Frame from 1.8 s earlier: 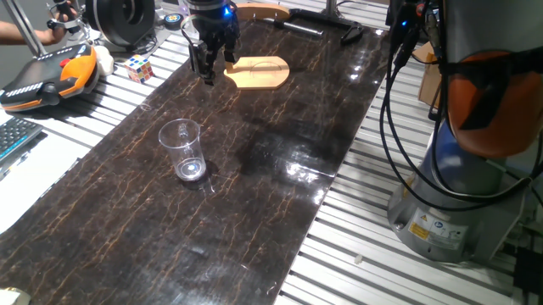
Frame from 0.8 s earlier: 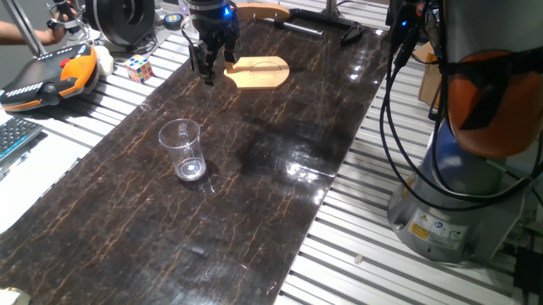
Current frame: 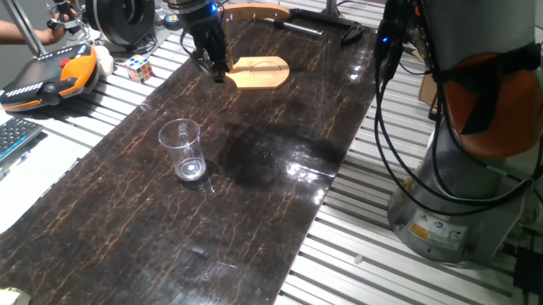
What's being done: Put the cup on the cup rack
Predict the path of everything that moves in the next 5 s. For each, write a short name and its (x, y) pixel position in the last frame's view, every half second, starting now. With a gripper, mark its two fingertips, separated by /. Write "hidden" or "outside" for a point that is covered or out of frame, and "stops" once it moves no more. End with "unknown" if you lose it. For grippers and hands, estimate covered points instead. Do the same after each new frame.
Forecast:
gripper: (219, 82)/(225, 71) (222, 76)/(222, 76) (223, 77)/(223, 77) (222, 77)/(222, 77) (222, 77)/(222, 77) (222, 77)/(222, 77) (213, 94)/(214, 91) (226, 80)/(226, 80) (226, 80)/(226, 80) (225, 80)/(225, 80) (199, 81)/(199, 81)

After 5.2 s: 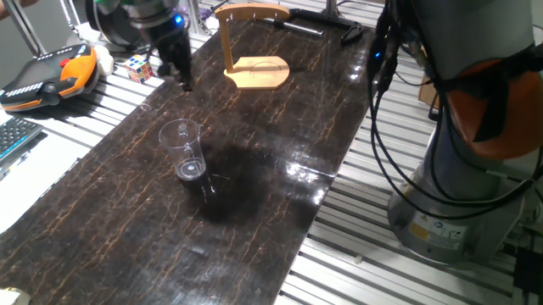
clear plastic cup: (183, 149) (183, 149) (183, 149) (183, 149) (183, 149) (183, 150) (180, 153) (188, 140) (198, 123) (206, 110) (205, 111)
gripper: (189, 87)/(189, 87) (166, 106)/(166, 105) (160, 120)/(162, 111) (162, 127)/(164, 118) (169, 129)/(171, 119) (171, 131)/(173, 123) (172, 128)/(173, 127) (174, 119)/(174, 118) (185, 102)/(186, 101) (205, 87)/(206, 86) (203, 88)/(203, 87)

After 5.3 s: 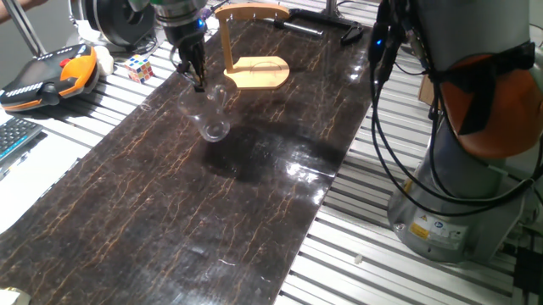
clear plastic cup: (204, 112) (198, 124) (198, 130) stops
gripper: (200, 89)/(200, 88) (194, 100)/(194, 100) (193, 108)/(193, 107) (192, 109)/(192, 108) (192, 110)/(193, 106) (192, 106)/(193, 100) (191, 102)/(193, 97) (195, 94)/(197, 91) (200, 94)/(202, 92) (203, 99)/(207, 96) (202, 102)/(207, 99)

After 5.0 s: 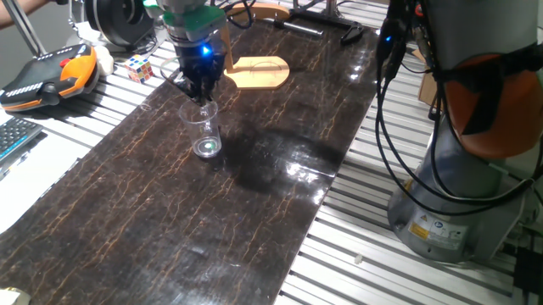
clear plastic cup: (201, 127) (201, 127) (201, 127) (201, 127) (201, 127) (201, 127) (199, 130) (201, 131) (198, 125) (194, 121) (190, 122)
gripper: (202, 102)/(207, 99) (202, 103)/(209, 100) (208, 105)/(216, 102) (212, 108)/(220, 106) (211, 110)/(221, 109) (211, 113)/(221, 112) (213, 117)/(215, 117) (210, 114)/(212, 114) (205, 106)/(207, 105) (199, 102)/(200, 102) (194, 103)/(195, 103)

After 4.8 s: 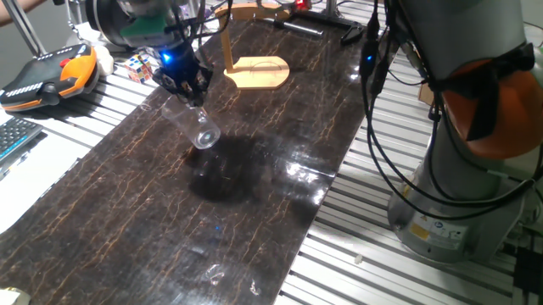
clear plastic cup: (191, 122) (187, 121) (191, 117) (193, 114) (193, 114) (193, 115) (190, 117) (190, 118) (191, 118) (192, 118) (208, 104)
gripper: (196, 103)/(197, 103) (192, 102)/(193, 102) (194, 97)/(195, 97) (199, 90)/(200, 90) (199, 90)/(201, 90) (193, 97)/(194, 97) (193, 97)/(194, 97) (193, 97)/(194, 97) (193, 97)/(194, 97) (193, 97)/(194, 97) (209, 84)/(210, 83)

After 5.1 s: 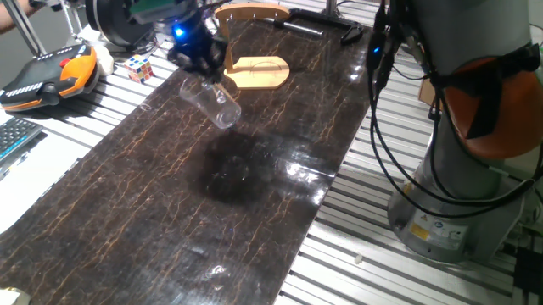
clear plastic cup: (211, 101) (222, 84) (238, 73) (247, 63) (242, 58) (238, 58) (239, 56) (248, 53) (264, 47) (274, 40) (279, 36)
gripper: (213, 81)/(214, 81) (226, 62)/(227, 61) (243, 51)/(245, 51) (256, 42)/(257, 42) (241, 38)/(242, 38) (239, 38)/(240, 37) (239, 38)/(240, 37) (249, 34)/(250, 34) (265, 27)/(267, 27) (275, 18)/(276, 17) (280, 11)/(281, 10)

